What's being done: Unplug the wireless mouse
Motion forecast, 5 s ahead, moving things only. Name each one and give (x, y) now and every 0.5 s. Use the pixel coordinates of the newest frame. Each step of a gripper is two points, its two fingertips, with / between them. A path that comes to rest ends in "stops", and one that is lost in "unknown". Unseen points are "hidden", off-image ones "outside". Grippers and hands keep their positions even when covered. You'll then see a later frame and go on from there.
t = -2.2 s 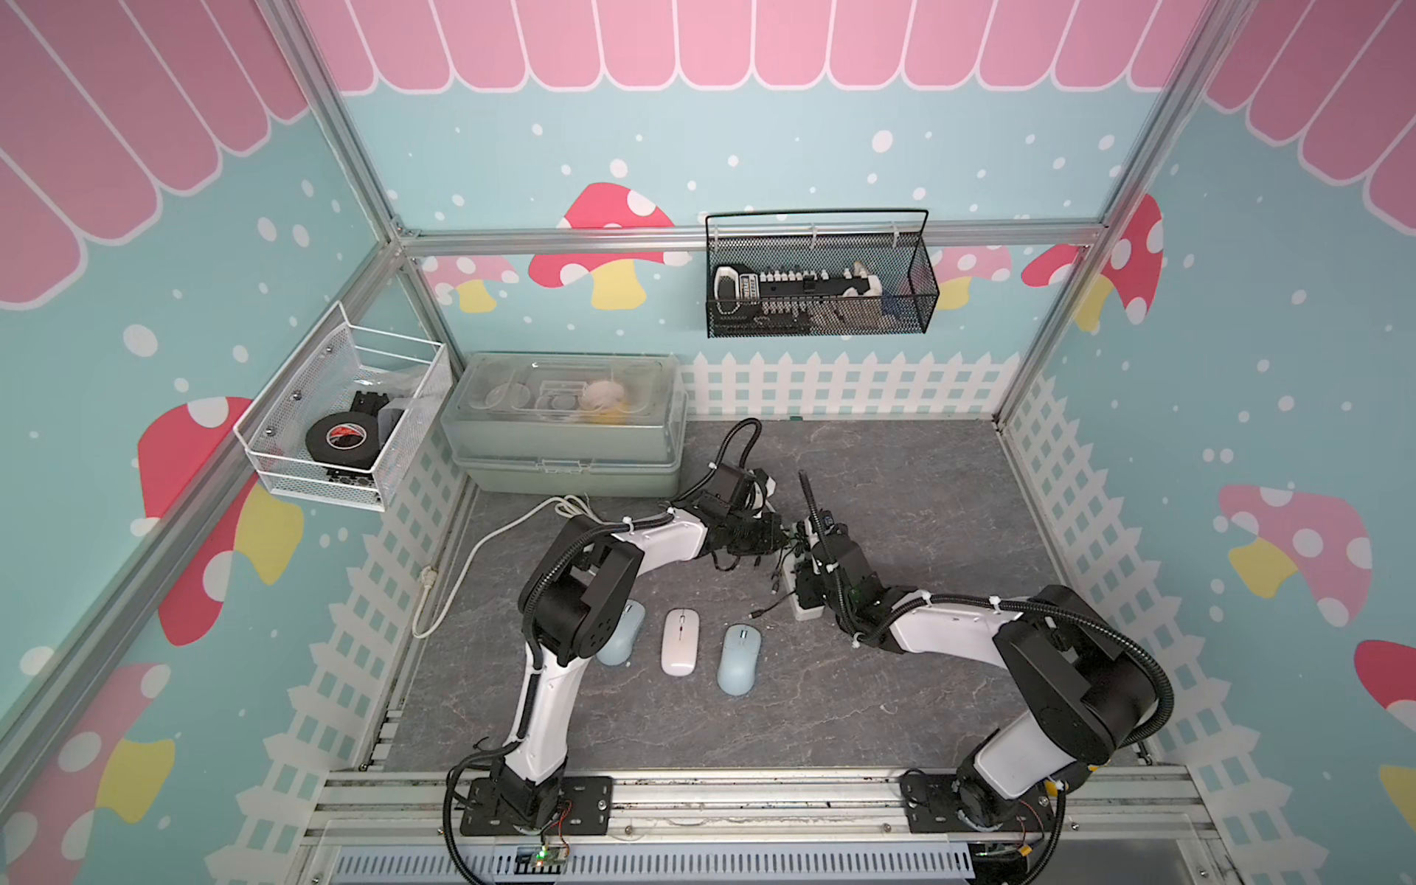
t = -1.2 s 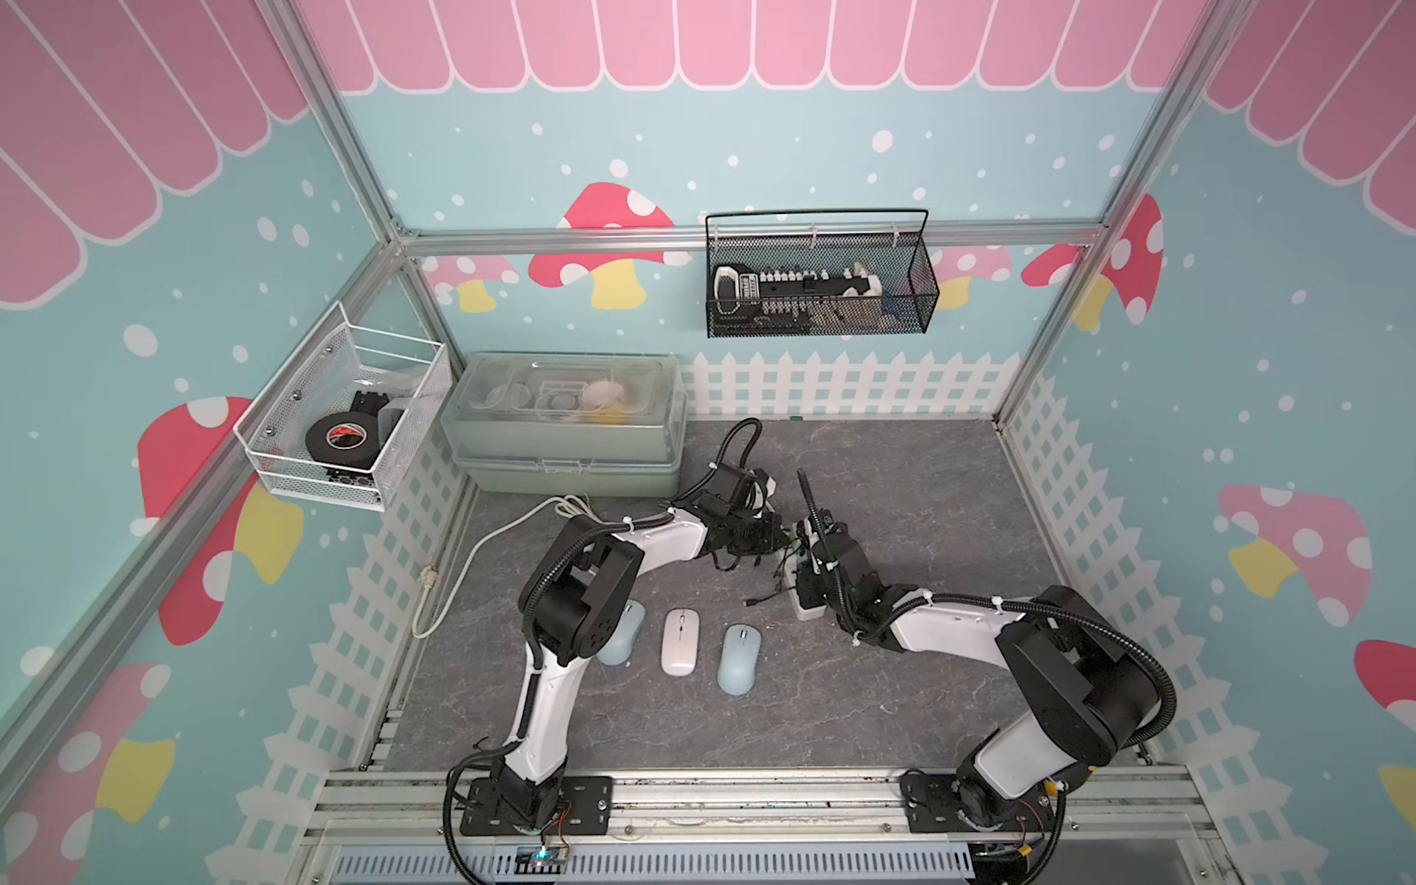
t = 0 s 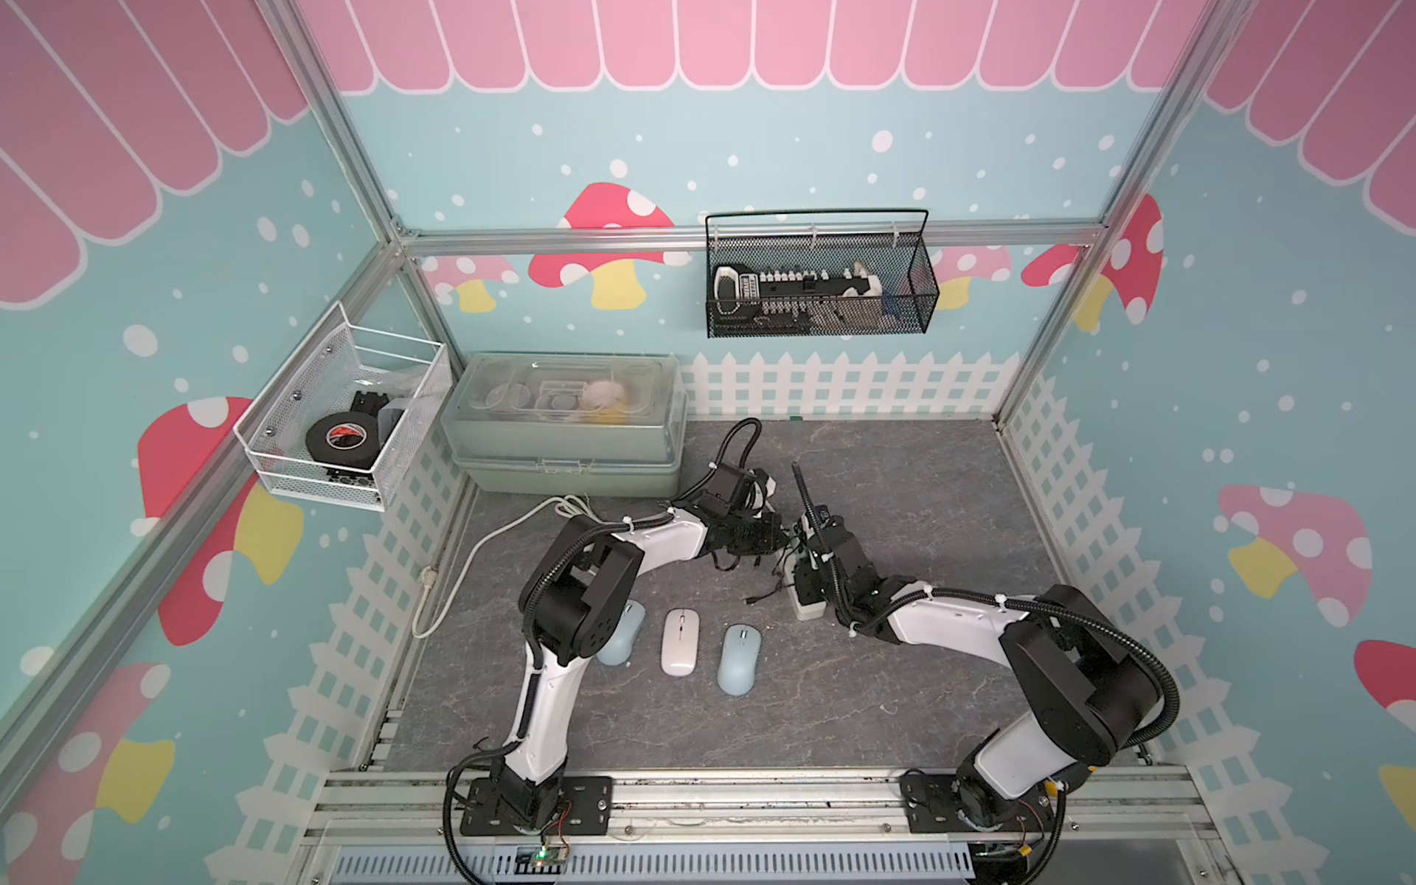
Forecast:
teal charger with black cable: (801, 558) (808, 555) (822, 547) (872, 551) (912, 553) (897, 536) (878, 518) stops
robot's left gripper: (786, 543)/(786, 543) (787, 544)/(787, 544) (786, 544)/(786, 544) (787, 543)/(787, 543) (770, 548)/(770, 548) (761, 525)/(761, 525) (753, 534)/(753, 534) stops
robot's right gripper: (799, 565)/(811, 562) (802, 562)/(815, 559) (816, 538)/(830, 535) (898, 522)/(912, 525) (900, 559)/(911, 566) (884, 516)/(891, 524) (866, 512)/(870, 520) (865, 515)/(873, 529) (883, 520)/(897, 537) (881, 512)/(894, 528) (860, 505)/(872, 519)

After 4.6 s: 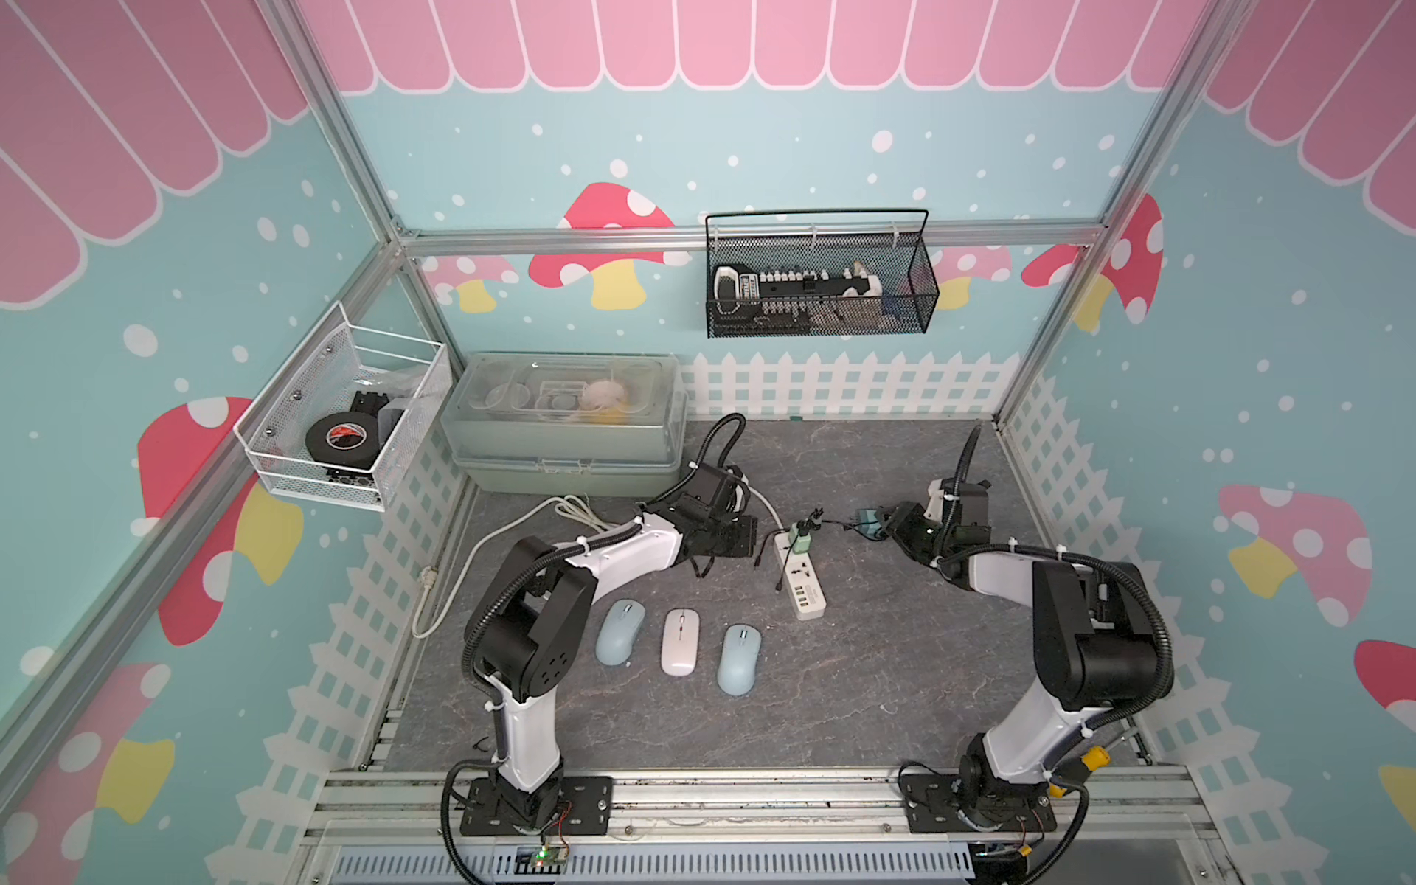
robot's left gripper: (753, 539)/(753, 539) (750, 540)/(750, 540) (749, 543)/(749, 543) (747, 543)/(747, 543) (748, 546)/(748, 546) (750, 549)/(750, 549) (761, 535)/(761, 535) (773, 539)/(773, 539) (784, 541)/(784, 541) stops
robot's right gripper: (877, 513)/(890, 528) (857, 501)/(869, 514) (849, 477)/(860, 491) (839, 470)/(850, 483) (841, 452)/(853, 463) (843, 453)/(858, 461) (864, 517)/(890, 521) (869, 559)/(896, 563) (860, 561)/(887, 564) (828, 562)/(851, 561) (811, 543)/(829, 541)

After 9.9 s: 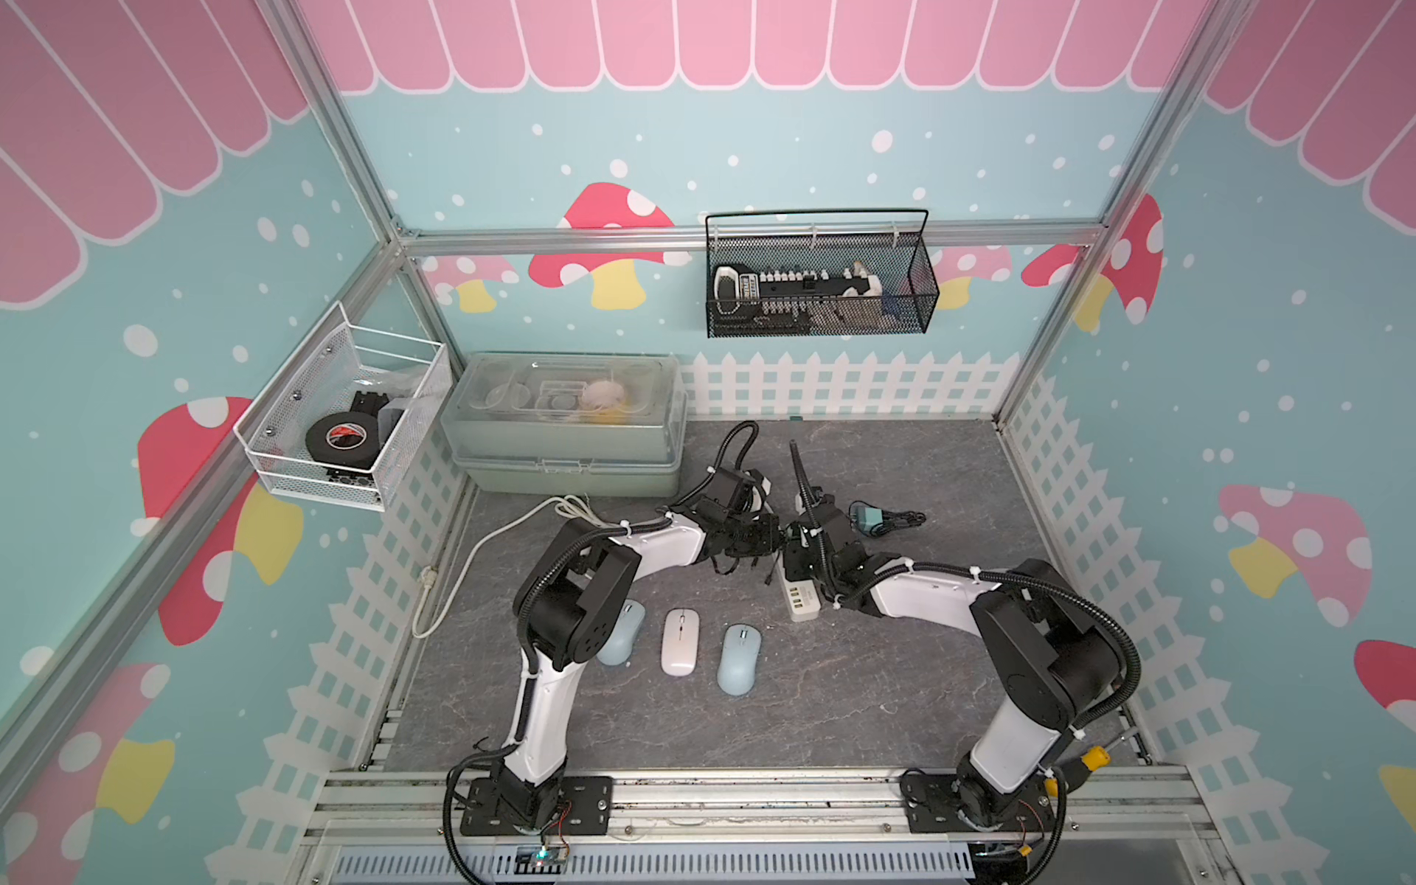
green charger with black cable: (794, 538) (794, 538) (794, 538) (794, 535) (796, 520) (903, 491) (894, 521) (886, 550) (885, 568) stops
robot's right gripper: (783, 548)/(801, 546) (783, 546)/(800, 545) (786, 545)/(799, 544) (787, 545)/(800, 543) (787, 524)/(800, 523) (891, 499)/(903, 504) (883, 553)/(890, 561) (871, 557)/(876, 566) (878, 575)/(887, 586) (894, 585)/(905, 596) (889, 613)/(901, 626)

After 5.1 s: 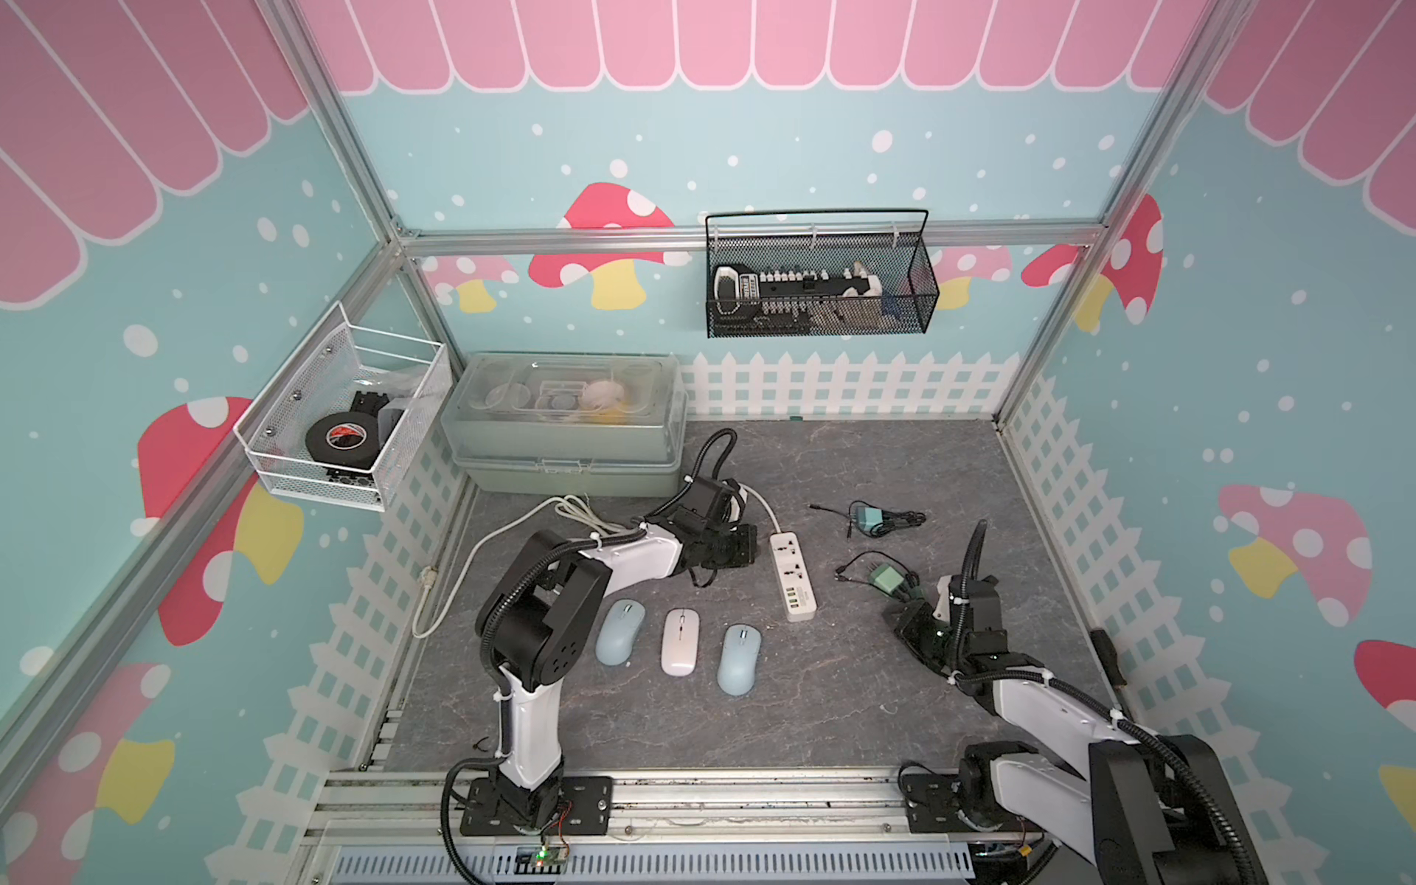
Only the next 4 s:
robot's left gripper: (760, 551)/(760, 551) (758, 552)/(758, 552) (757, 552)/(757, 552) (751, 543)/(751, 543) (672, 484)/(707, 483) (530, 557)/(587, 536) (497, 565)/(551, 541) (537, 534)/(590, 525) (542, 531)/(595, 524)
robot's right gripper: (884, 613)/(895, 626) (895, 586)/(906, 599) (915, 577)/(926, 591) (914, 553)/(926, 566) (941, 488)/(969, 503) (904, 518)/(961, 526) (904, 539)/(965, 541) (924, 537)/(984, 540) (911, 542)/(968, 542)

